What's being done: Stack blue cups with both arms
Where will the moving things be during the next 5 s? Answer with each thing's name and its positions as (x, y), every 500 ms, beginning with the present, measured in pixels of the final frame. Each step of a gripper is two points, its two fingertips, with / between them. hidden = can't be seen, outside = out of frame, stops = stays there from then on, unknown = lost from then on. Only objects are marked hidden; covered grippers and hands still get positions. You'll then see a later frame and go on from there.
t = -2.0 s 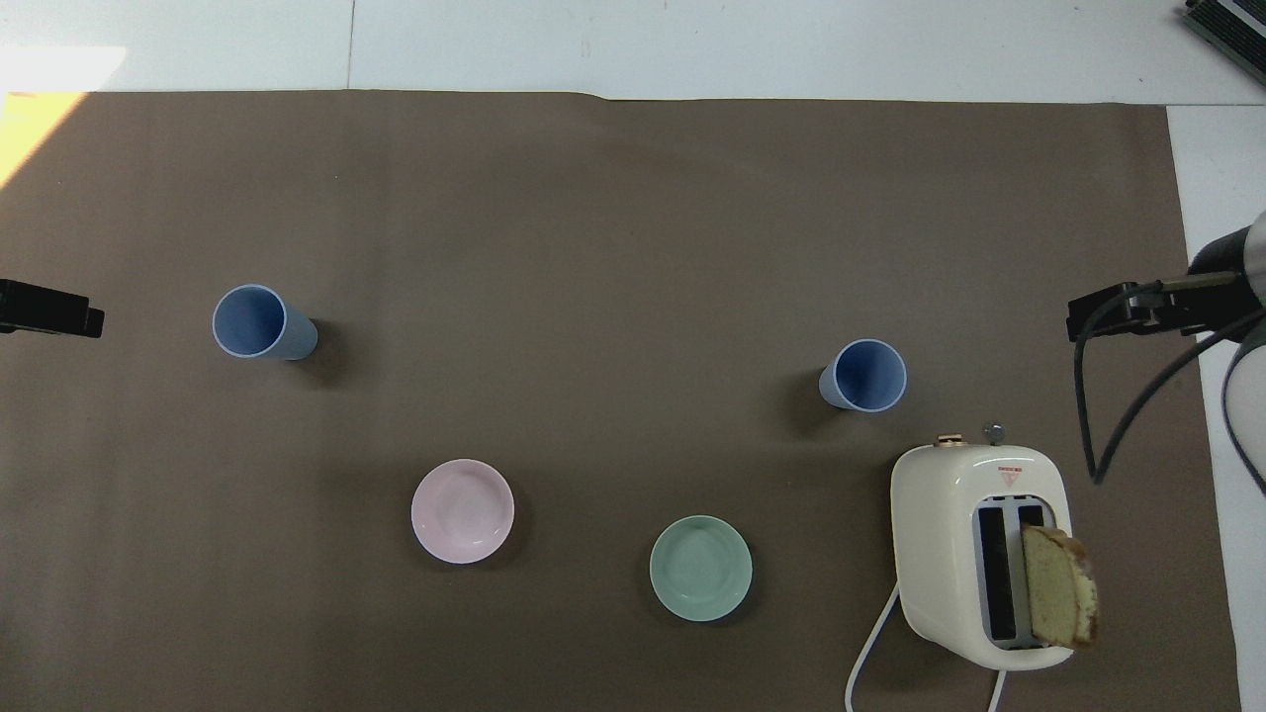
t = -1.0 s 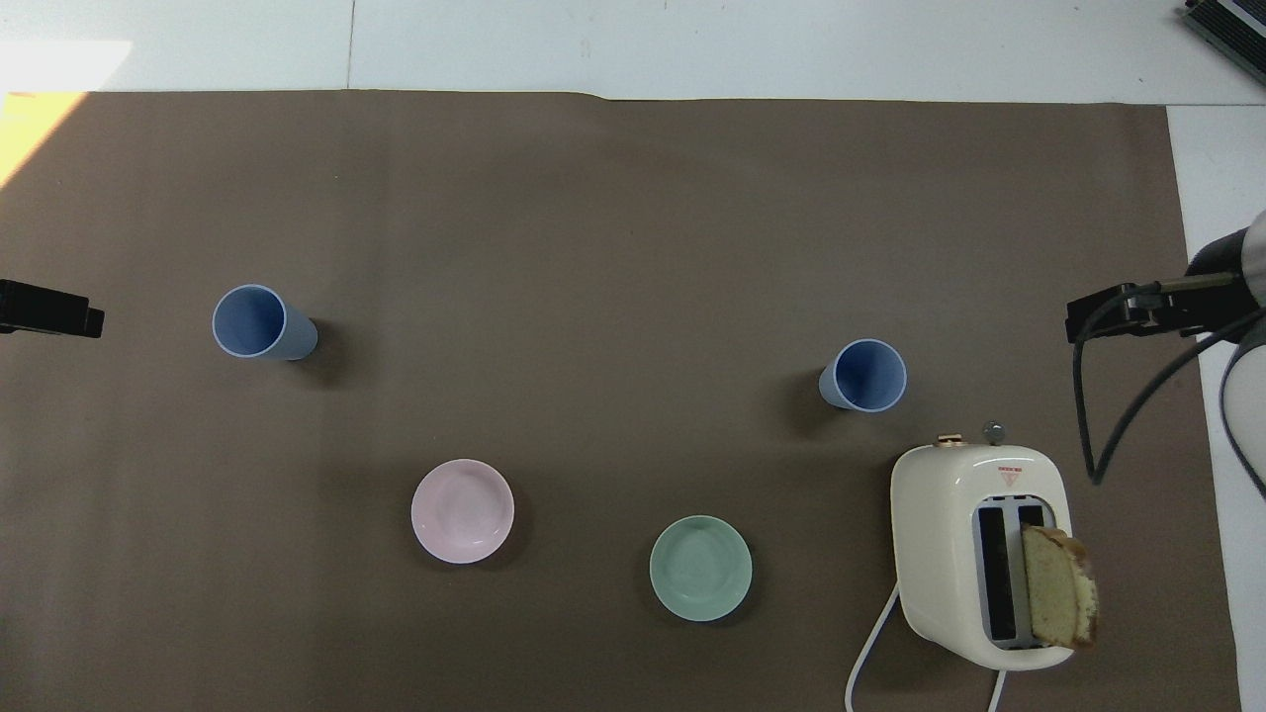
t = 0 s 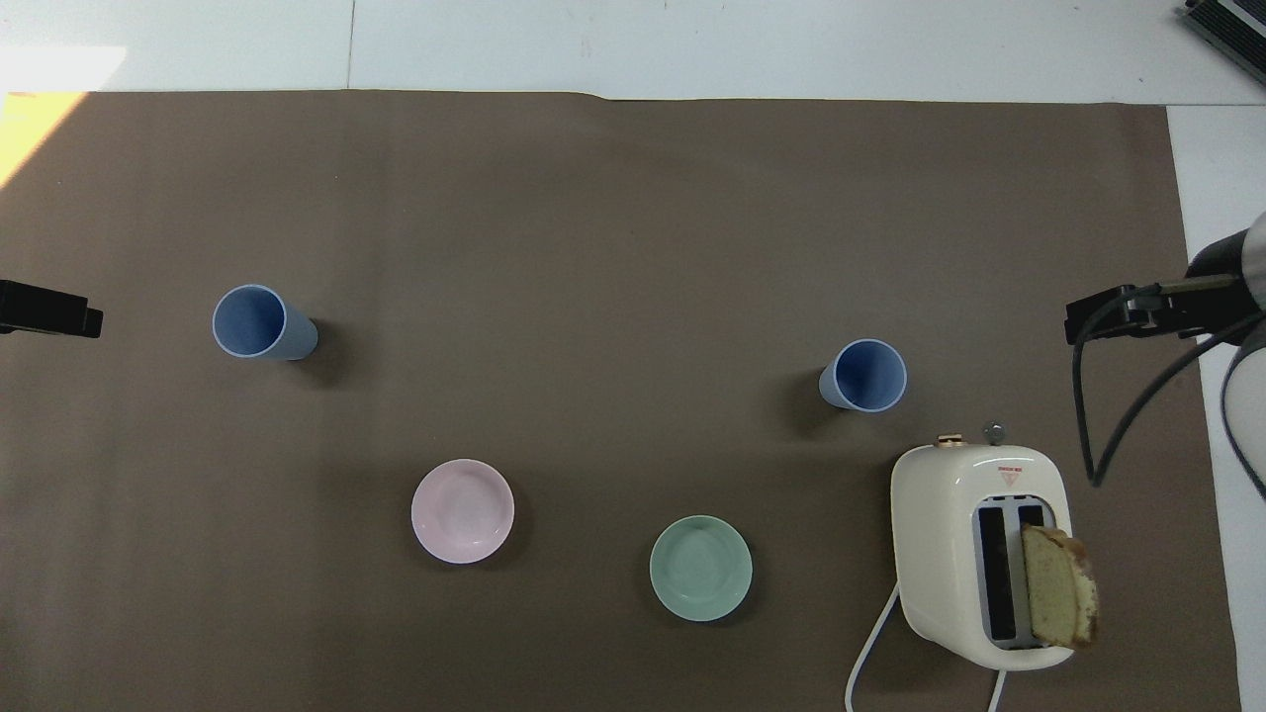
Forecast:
robot's left gripper: (85, 322)/outside (85, 322)/outside (84, 323)/outside (83, 323)/outside (83, 324)/outside (81, 324)/outside (80, 324)/outside (73, 320)/outside (113, 313)/(7, 302) (175, 315)/(84, 303) (230, 310)/(150, 301)

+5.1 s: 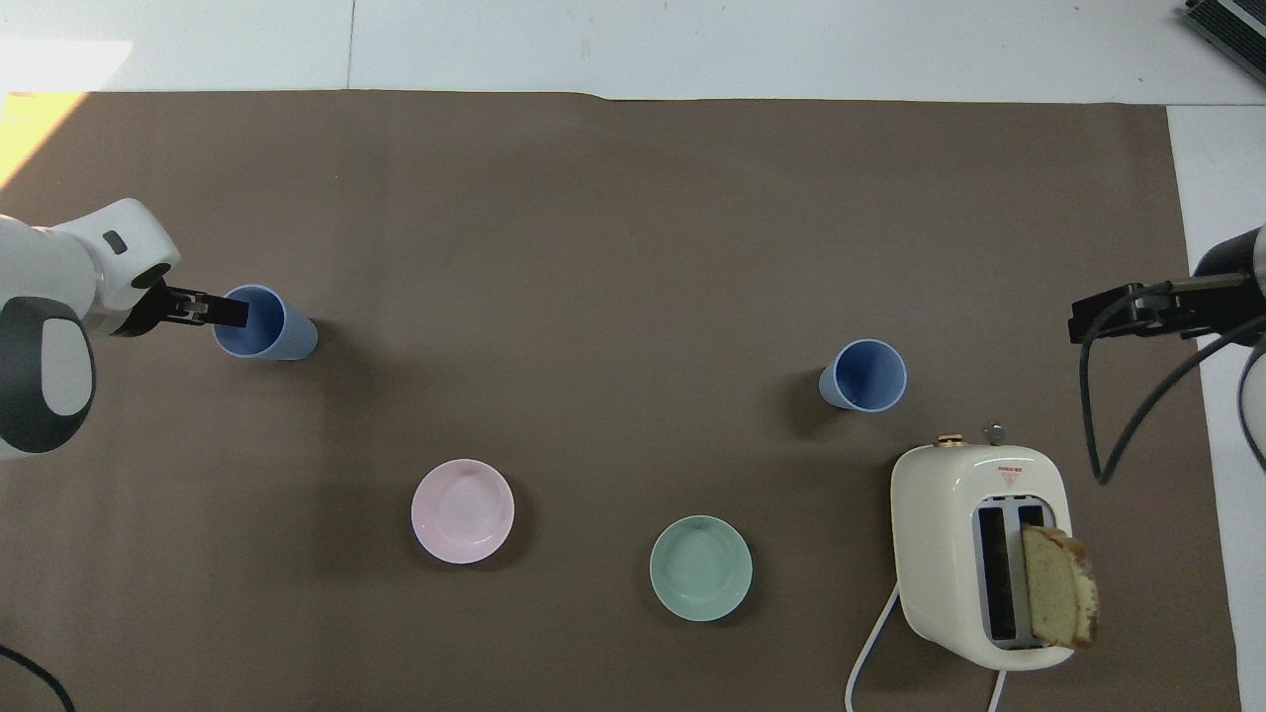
blue cup: (263, 322) (265, 322) (256, 313) (304, 296) (460, 323) (543, 367) (546, 380) stops
robot's left gripper: (235, 313)/(156, 304) (248, 322)/(186, 318) (220, 310)/(216, 309) (265, 290)/(260, 290) (429, 322)/(424, 322) (520, 369)/(516, 369) (550, 372)/(497, 378) (515, 347)/(436, 354) (332, 334)/(237, 329) (171, 314)/(62, 303) (137, 323)/(27, 307)
robot's right gripper: (1175, 324)/(1072, 329) (1175, 324)/(1072, 329) (1175, 324)/(1072, 329) (1175, 324)/(1072, 329) (1176, 324)/(1073, 330) (1175, 325)/(1072, 330) (1175, 325)/(1072, 330) (1061, 316)/(975, 321) (953, 344)/(879, 351) (939, 364)/(868, 370) (903, 369)/(881, 371)

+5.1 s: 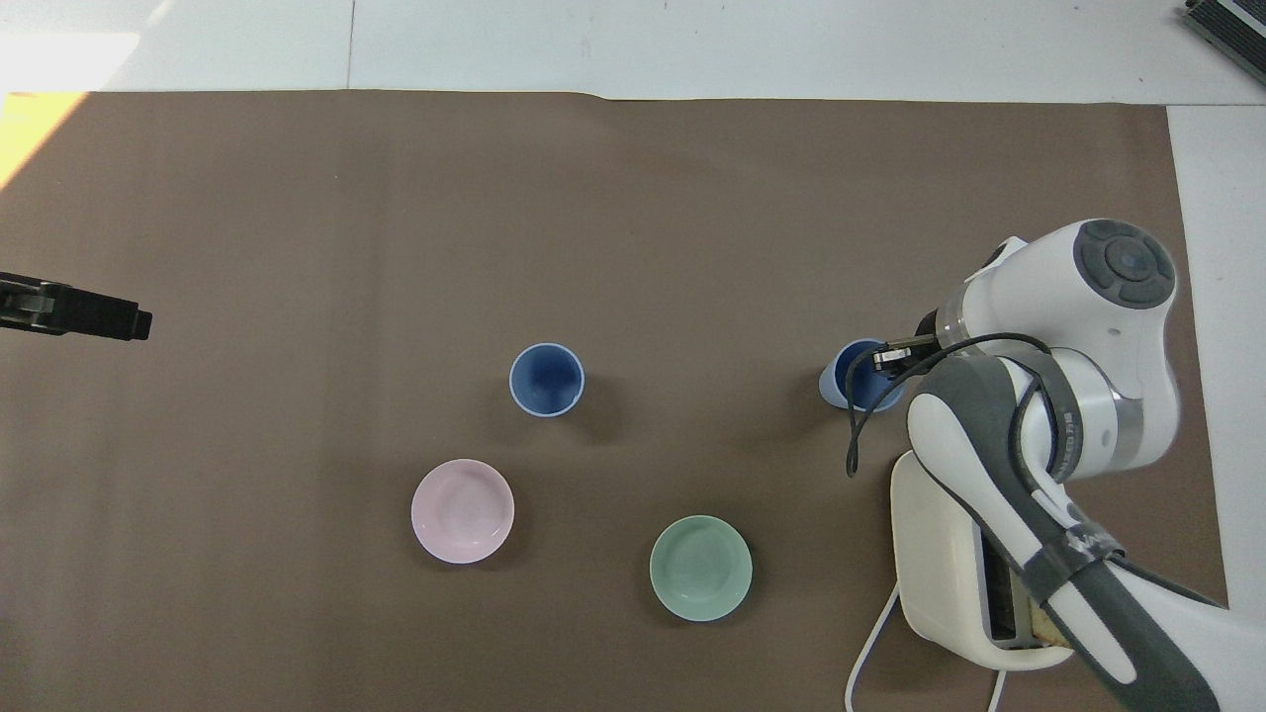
blue cup: (863, 376) (814, 340) (744, 334) (642, 347) (576, 350) (549, 359) (541, 367) (538, 373) stops
robot's left gripper: (137, 324)/(27, 308) (118, 323)/(8, 311) (123, 324)/(12, 311) (138, 325)/(27, 313) (148, 330)/(36, 323) (126, 330)/(10, 322) (120, 322)/(2, 317) stops
robot's right gripper: (899, 369)/(884, 370) (852, 341)/(848, 341) (781, 331)/(777, 331) (682, 350)/(678, 350) (623, 353)/(619, 353) (591, 360)/(586, 360) (581, 367)/(577, 367) (575, 375)/(572, 375) (592, 372)/(555, 370) (694, 334)/(607, 325) (912, 280)/(806, 281)

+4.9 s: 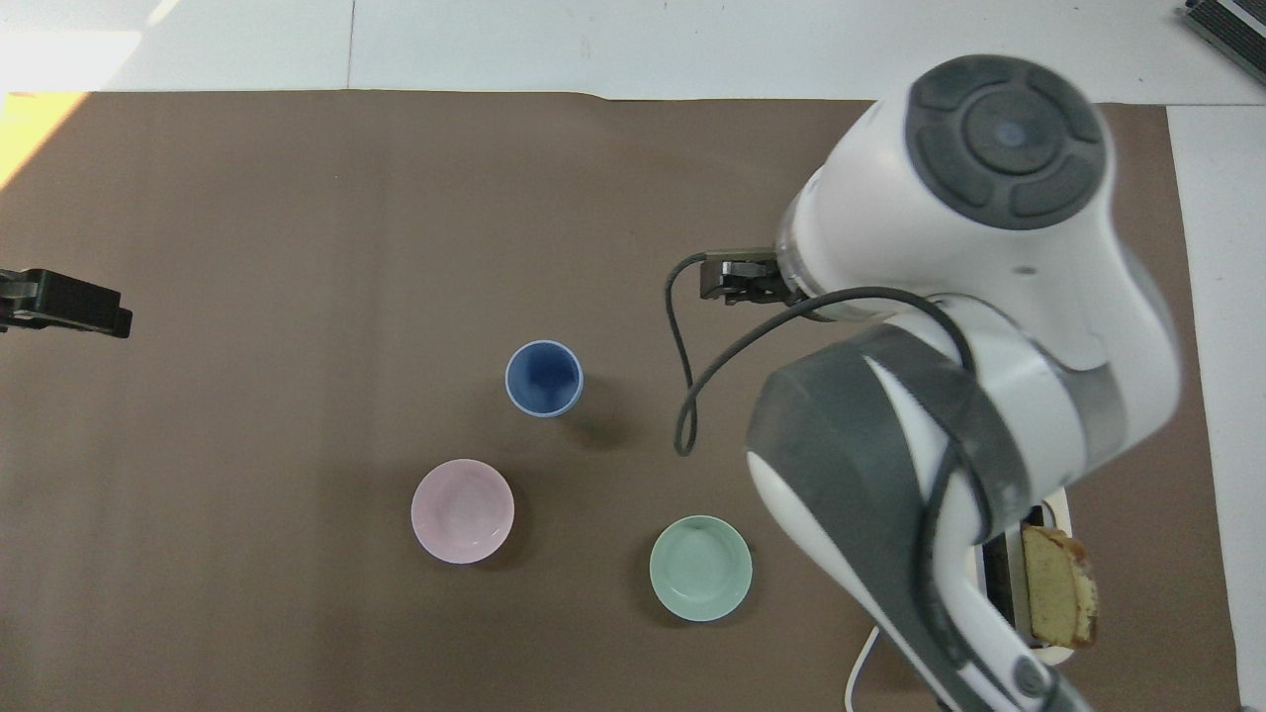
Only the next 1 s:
robot's right gripper: (834, 297)/(734, 294) (1034, 281)/(920, 286) (1110, 279)/(1004, 281)

